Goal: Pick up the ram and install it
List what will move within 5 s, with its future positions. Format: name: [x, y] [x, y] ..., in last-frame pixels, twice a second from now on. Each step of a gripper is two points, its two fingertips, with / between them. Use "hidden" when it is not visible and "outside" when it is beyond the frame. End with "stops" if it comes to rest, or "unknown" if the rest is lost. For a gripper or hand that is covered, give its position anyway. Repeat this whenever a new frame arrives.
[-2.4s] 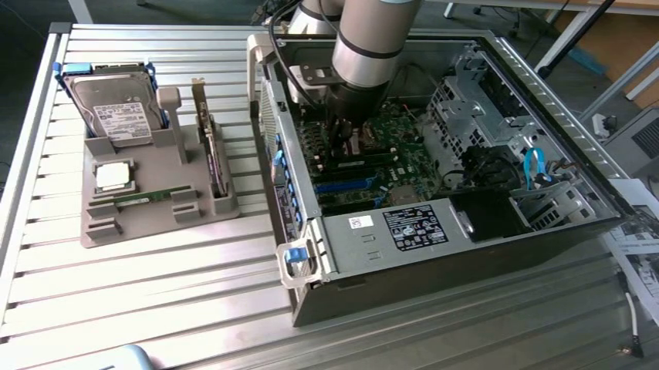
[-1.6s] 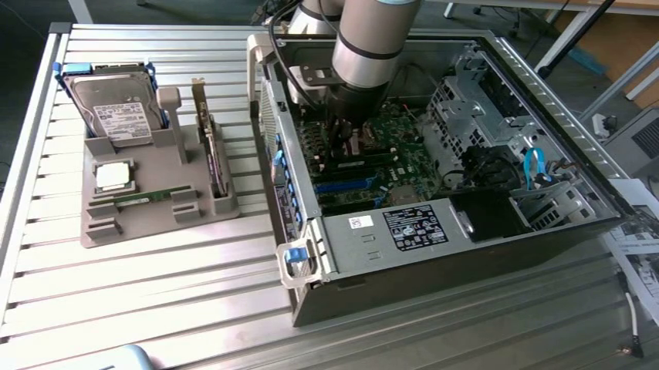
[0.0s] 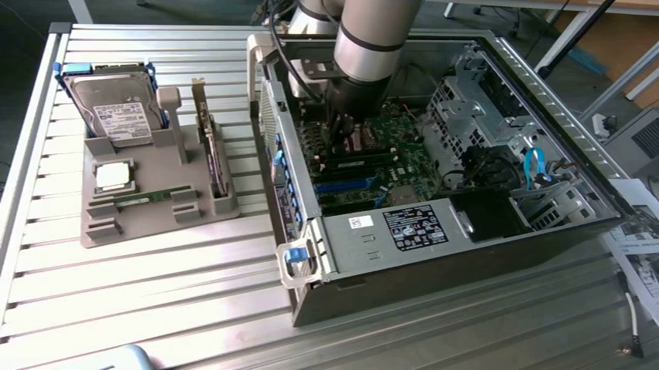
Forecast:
gripper: [334, 156]/[334, 157] [335, 152]/[335, 152] [336, 148]/[336, 148] [338, 143]/[338, 143] [339, 137]/[340, 138] [341, 132]/[341, 132] [343, 126]/[343, 127] [344, 122]/[344, 122] [345, 118]/[345, 118] stops

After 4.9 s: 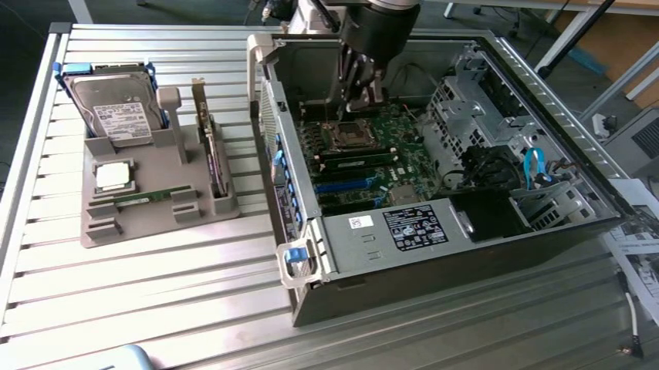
gripper: [347, 118]/[347, 118] [353, 117]/[353, 117] [360, 117]/[360, 117] [367, 116]/[367, 117] [375, 116]/[375, 116] [381, 115]/[381, 116] [387, 115]/[387, 115] stops

